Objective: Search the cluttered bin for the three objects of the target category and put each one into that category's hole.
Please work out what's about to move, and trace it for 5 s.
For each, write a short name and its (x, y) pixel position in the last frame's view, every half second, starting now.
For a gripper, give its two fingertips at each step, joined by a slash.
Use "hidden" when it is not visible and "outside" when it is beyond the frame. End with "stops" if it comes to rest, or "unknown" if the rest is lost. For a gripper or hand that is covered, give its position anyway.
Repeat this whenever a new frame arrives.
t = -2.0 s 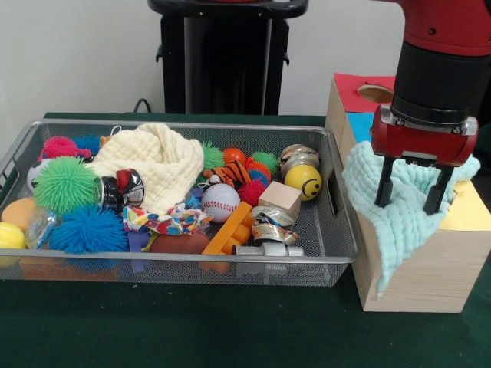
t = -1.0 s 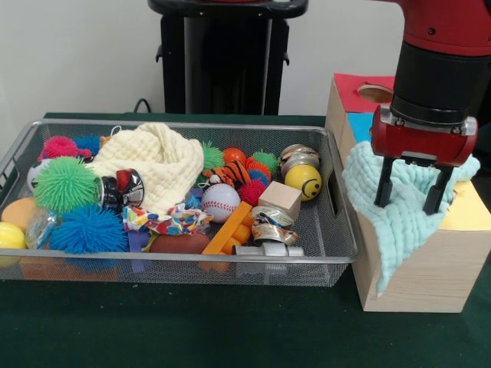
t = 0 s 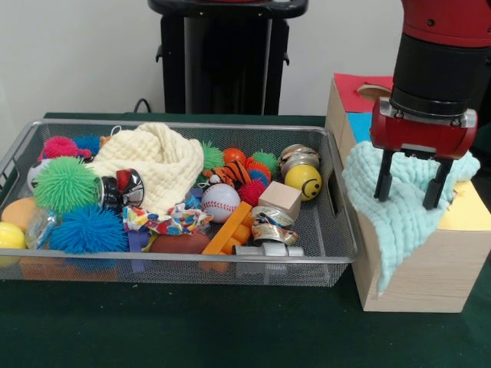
mint green cloth: (402, 195) (402, 196) (402, 196) (403, 198) (404, 201) (405, 208) (404, 207) (395, 178) (357, 120) (311, 100) (266, 105)
gripper: (417, 204)/(382, 199) (420, 200)/(385, 195) (416, 211)/(382, 205) (418, 214)/(383, 208) (420, 219)/(387, 214) (405, 225)/(405, 225) (406, 224)/(406, 224) (378, 159)/(378, 159) (326, 74)/(326, 74) (281, 39)/(281, 39) (234, 58)/(234, 58)

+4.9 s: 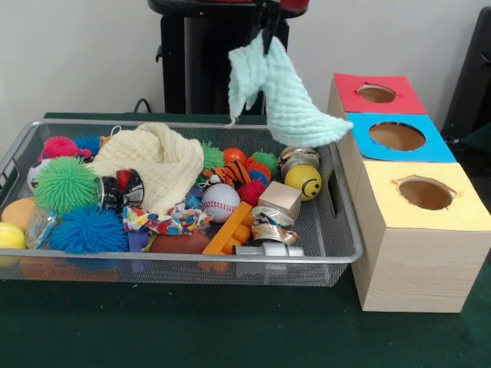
mint green cloth: (282, 98) (229, 121) (206, 137) (210, 145) (214, 151) (213, 161) stops
gripper: (249, 50)/(249, 50) (192, 84)/(192, 84) (178, 103)/(178, 103) (191, 112)/(191, 112) (204, 120)/(201, 119) (232, 124)/(205, 118) (256, 126)/(229, 121) (301, 161)/(272, 159) (313, 181)/(285, 181) (341, 171)/(315, 171) (338, 152)/(311, 152)

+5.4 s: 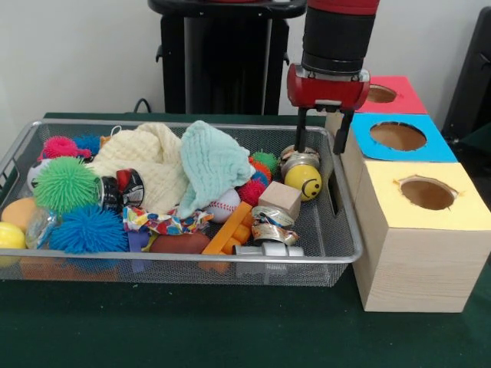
mint green cloth: (213, 164) (213, 164) (210, 164) (203, 165) (198, 165) (194, 166) (192, 168) stops
wooden cube: (280, 202) (280, 202) (275, 202) (265, 200) (262, 199) (265, 200) stops
crushed gold can: (274, 226) (274, 226) (274, 226) (277, 225) (283, 223) stops
gripper: (331, 152)/(303, 151) (308, 168)/(282, 166) (271, 186)/(246, 183) (250, 183)/(225, 178) (239, 182)/(214, 177) (233, 190)/(207, 184) (222, 207)/(195, 201) (198, 222)/(171, 215) (189, 224)/(162, 216) (192, 231)/(165, 224) (189, 237)/(161, 230)

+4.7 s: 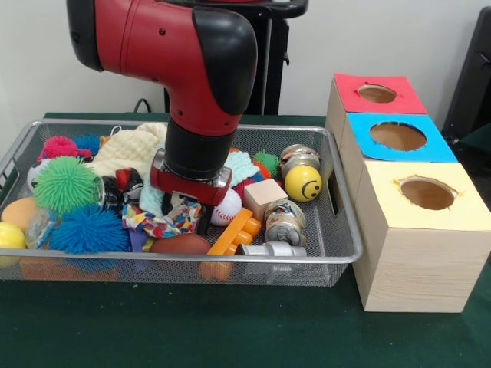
colorful polka dot cloth: (162, 221) (160, 223) (160, 228) (160, 228) (160, 228) (160, 228) (160, 228) (160, 228) (155, 230) (145, 233) (143, 234)
gripper: (191, 233)/(164, 226) (188, 236)/(160, 229) (190, 223)/(159, 215) (200, 215)/(168, 207) (221, 212)/(189, 204) (223, 210)/(190, 202) (203, 204)/(171, 195) (191, 208)/(160, 198) (177, 223)/(148, 213) (152, 235)/(124, 226) (151, 237)/(123, 227)

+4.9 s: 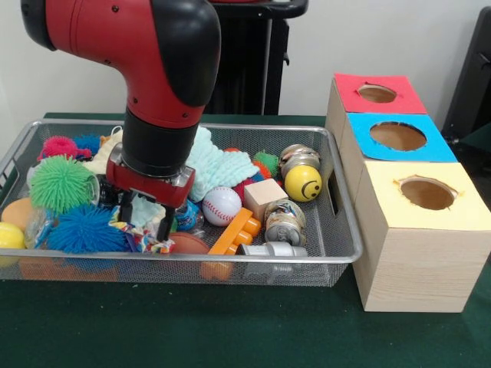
mint green cloth: (190, 173) (190, 173) (190, 173) (191, 173) (193, 172) (197, 166) (205, 155) (217, 145) (228, 145) stops
colorful polka dot cloth: (143, 234) (143, 234) (143, 233) (144, 232) (147, 232) (155, 212) (187, 188) (233, 164) (279, 147) (284, 143) (284, 142)
gripper: (152, 237)/(123, 227) (153, 237)/(124, 227) (152, 236)/(127, 228) (146, 233)/(146, 233) (160, 224)/(160, 224) (178, 161)/(178, 161) (210, 109)/(210, 109) (247, 93)/(247, 93) (263, 86)/(263, 86) stops

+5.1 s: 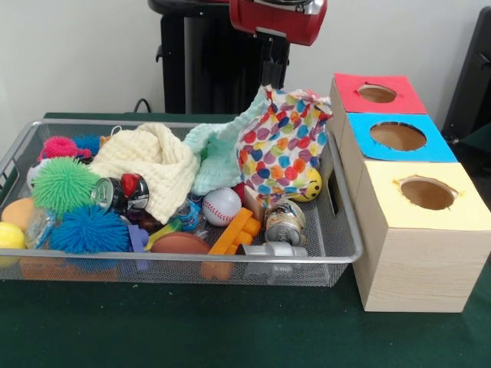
mint green cloth: (230, 143) (230, 143) (228, 166) (229, 170) stops
colorful polka dot cloth: (284, 143) (287, 140) (262, 207) (256, 223) (256, 223) (256, 223) (256, 224) (254, 231) (247, 251) (254, 249) (251, 246)
gripper: (265, 85)/(265, 85) (268, 86)/(262, 84) (284, 89)/(253, 82) (292, 91)/(261, 84) (294, 127)/(265, 120) (294, 159)/(266, 153) (291, 191)/(261, 184) (282, 234)/(250, 226) (283, 256)/(251, 248) (289, 253)/(257, 245) (271, 250)/(271, 250)

